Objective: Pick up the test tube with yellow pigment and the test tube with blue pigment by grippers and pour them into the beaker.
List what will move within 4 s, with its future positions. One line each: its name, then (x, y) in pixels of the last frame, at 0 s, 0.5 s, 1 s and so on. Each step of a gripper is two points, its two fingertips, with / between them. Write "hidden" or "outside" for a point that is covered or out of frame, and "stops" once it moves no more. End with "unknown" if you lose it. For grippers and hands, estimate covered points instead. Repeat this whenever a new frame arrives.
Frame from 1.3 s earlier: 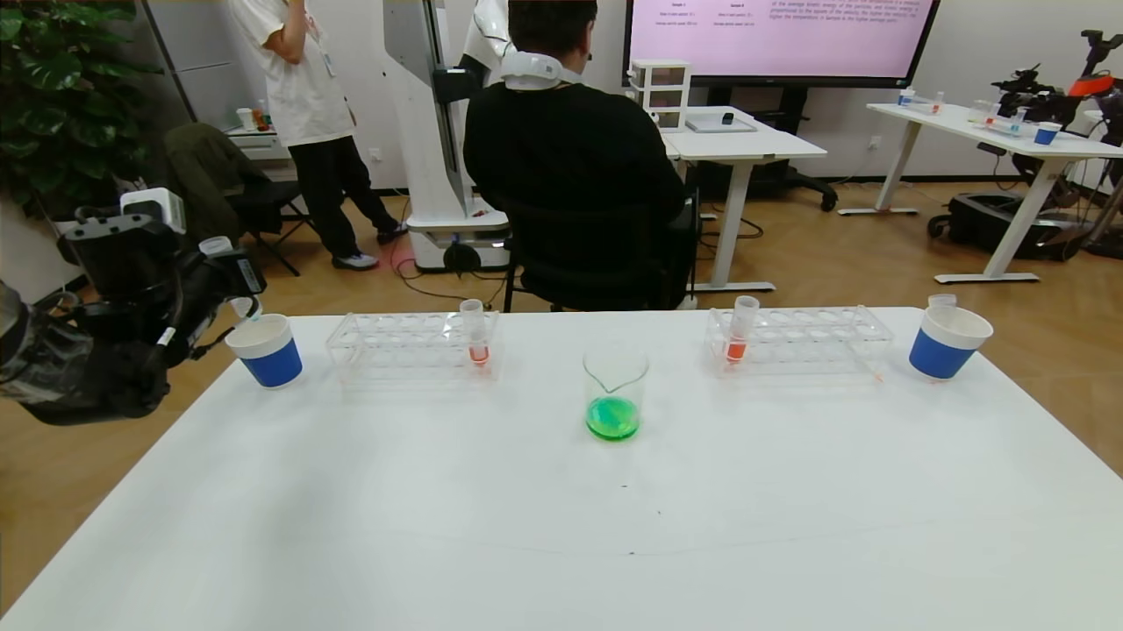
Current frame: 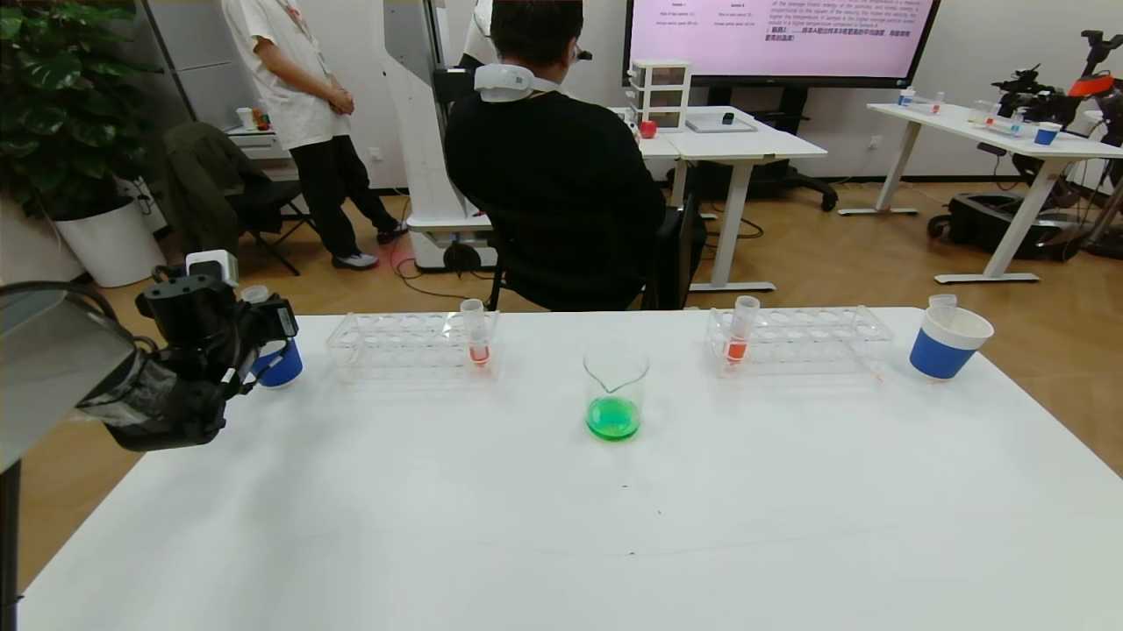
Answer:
left black gripper: (254, 314)/(283, 307) (263, 272)/(312, 265) (271, 230)/(341, 223) (270, 185)/(363, 178) (47, 138)/(168, 122) outside outside outside outside

